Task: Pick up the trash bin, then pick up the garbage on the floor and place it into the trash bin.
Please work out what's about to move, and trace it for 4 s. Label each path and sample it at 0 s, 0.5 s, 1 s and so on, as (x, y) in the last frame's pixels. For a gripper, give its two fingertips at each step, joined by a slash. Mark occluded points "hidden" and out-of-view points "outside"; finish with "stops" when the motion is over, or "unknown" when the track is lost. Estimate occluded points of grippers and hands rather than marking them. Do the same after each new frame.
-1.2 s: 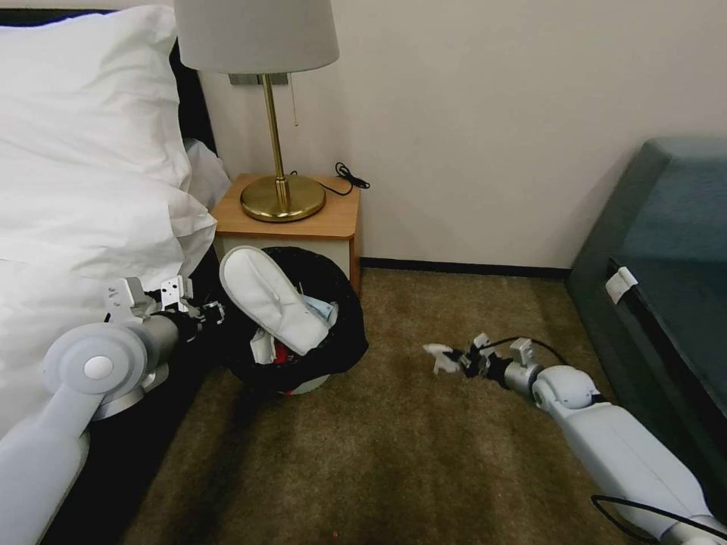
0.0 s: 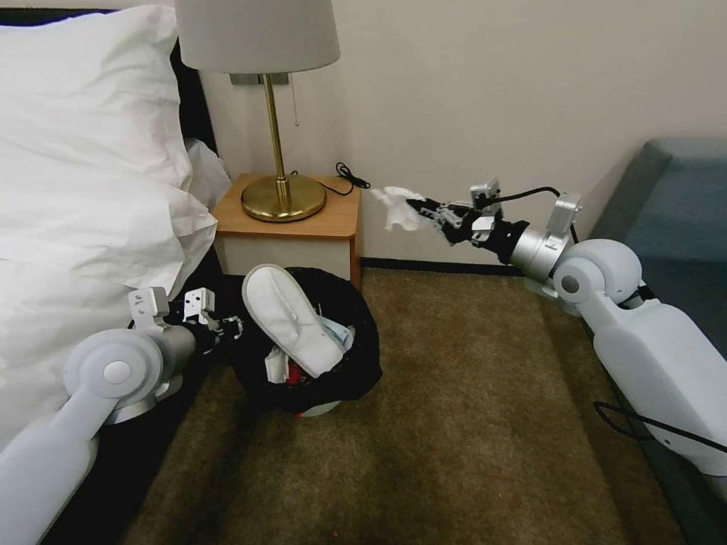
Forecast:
trash bin with black liner: (307, 339) (320, 342) (321, 338) (320, 337) (317, 337) (311, 339) (305, 343) (298, 352) (294, 358)
crumpled white tissue: (401, 208) (359, 257) (334, 300) (329, 327) (330, 349) (325, 351) (319, 355) (314, 365) (310, 371)
robot's left gripper: (246, 323)/(248, 322) (261, 324)/(263, 324) (263, 322)/(265, 322) (261, 320)/(262, 320) (260, 321)/(261, 320) (249, 327)/(251, 327) (245, 329)/(246, 328) (234, 338)/(235, 337) (234, 341)/(235, 341)
robot's right gripper: (409, 203)/(409, 203) (367, 252)/(367, 252) (339, 290)/(338, 292) (337, 279)/(323, 304) (389, 232)/(354, 258) (444, 226)/(402, 238) (514, 261)/(466, 268) (517, 302)/(466, 308) (527, 321)/(475, 327)

